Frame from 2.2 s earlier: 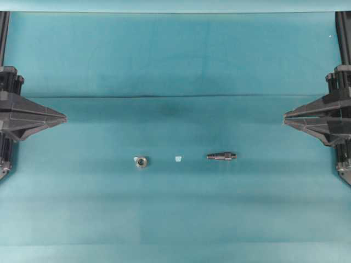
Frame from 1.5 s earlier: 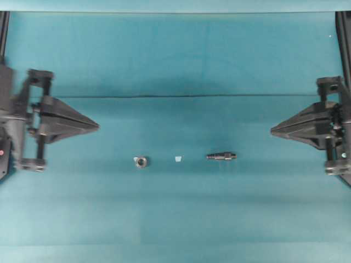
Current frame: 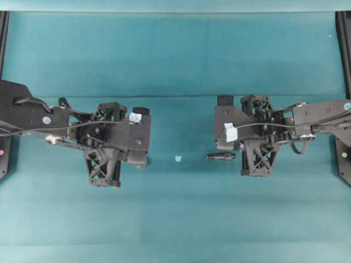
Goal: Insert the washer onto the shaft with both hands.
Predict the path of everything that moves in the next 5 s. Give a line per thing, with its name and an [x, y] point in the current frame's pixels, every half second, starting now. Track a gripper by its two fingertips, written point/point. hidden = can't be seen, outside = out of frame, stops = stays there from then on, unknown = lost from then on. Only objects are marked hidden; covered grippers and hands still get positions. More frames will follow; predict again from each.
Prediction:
robot's left gripper: [140, 154]/[140, 155] [145, 144]/[143, 166] [145, 143]/[144, 169] [144, 149]/[144, 173] [145, 151]/[146, 175] [145, 149]/[146, 173] [145, 149]/[146, 173] [145, 149]/[146, 173] [145, 149]/[146, 173] [145, 155]/[145, 167] [145, 155]/[145, 167]
robot's right gripper: [229, 143]/[229, 142] [229, 158]/[228, 130] [229, 163]/[227, 128] [228, 165]/[227, 131] [228, 166]/[226, 133] [227, 168]/[226, 135] [227, 169]/[227, 136] [227, 169]/[227, 138] [227, 166]/[226, 141] [226, 157]/[225, 153] [226, 155]/[225, 152]

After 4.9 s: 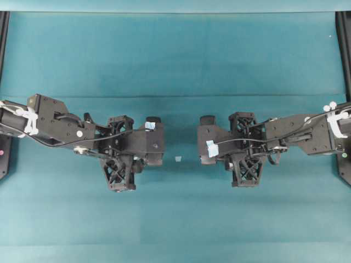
silver metal washer: [141, 162] [141, 162] [141, 162] [140, 162] [138, 159] [140, 154] [141, 148] [142, 148] [155, 154] [169, 158] [176, 162]
dark metal shaft: [222, 157] [221, 157] [221, 157] [221, 156] [220, 156] [218, 158] [215, 160] [216, 160] [213, 162] [210, 167] [204, 168]
robot's left gripper: [145, 155]/[145, 167] [145, 155]/[145, 167] [145, 155]/[145, 167] [145, 155]/[145, 167] [142, 152]/[142, 165] [141, 143]/[141, 157] [141, 139]/[141, 153] [141, 139]/[141, 154] [154, 145]/[154, 159] [169, 150]/[169, 164] [177, 154]/[177, 168]
robot's right gripper: [225, 156]/[225, 152] [226, 153]/[226, 150] [226, 153]/[226, 150] [226, 153]/[226, 150] [223, 149]/[223, 145] [218, 156]/[218, 153] [220, 161]/[220, 157] [220, 162]/[220, 159] [218, 163]/[218, 159] [214, 169]/[214, 165] [208, 170]/[208, 167]

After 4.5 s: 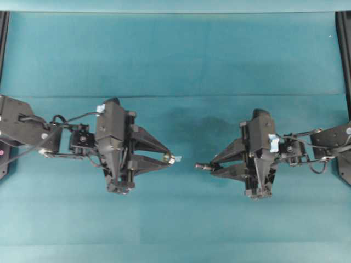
silver metal washer: [169, 158] [176, 162] [182, 165] [184, 166] [186, 166] [188, 167] [195, 168] stops
dark metal shaft: [210, 167] [203, 168] [197, 168] stops
robot's left gripper: [169, 150]/[169, 164] [177, 154]/[177, 168] [183, 158]/[183, 172] [183, 159]/[183, 173] [187, 159]/[187, 173] [188, 159]/[189, 173] [195, 160]/[196, 174] [196, 160]/[196, 174] [197, 160]/[197, 174] [195, 150]/[197, 181] [169, 149]/[169, 181]
robot's right gripper: [214, 169]/[214, 165] [208, 170]/[208, 167] [207, 171]/[207, 167] [205, 169]/[205, 166] [205, 170]/[205, 167] [204, 170]/[203, 167] stops

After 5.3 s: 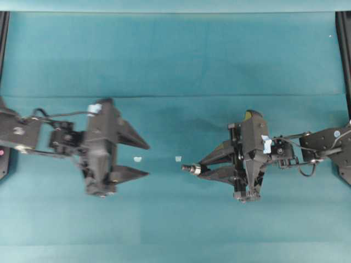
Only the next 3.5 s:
robot's left gripper: [152, 145]/[151, 178] [139, 143]/[138, 176] stops

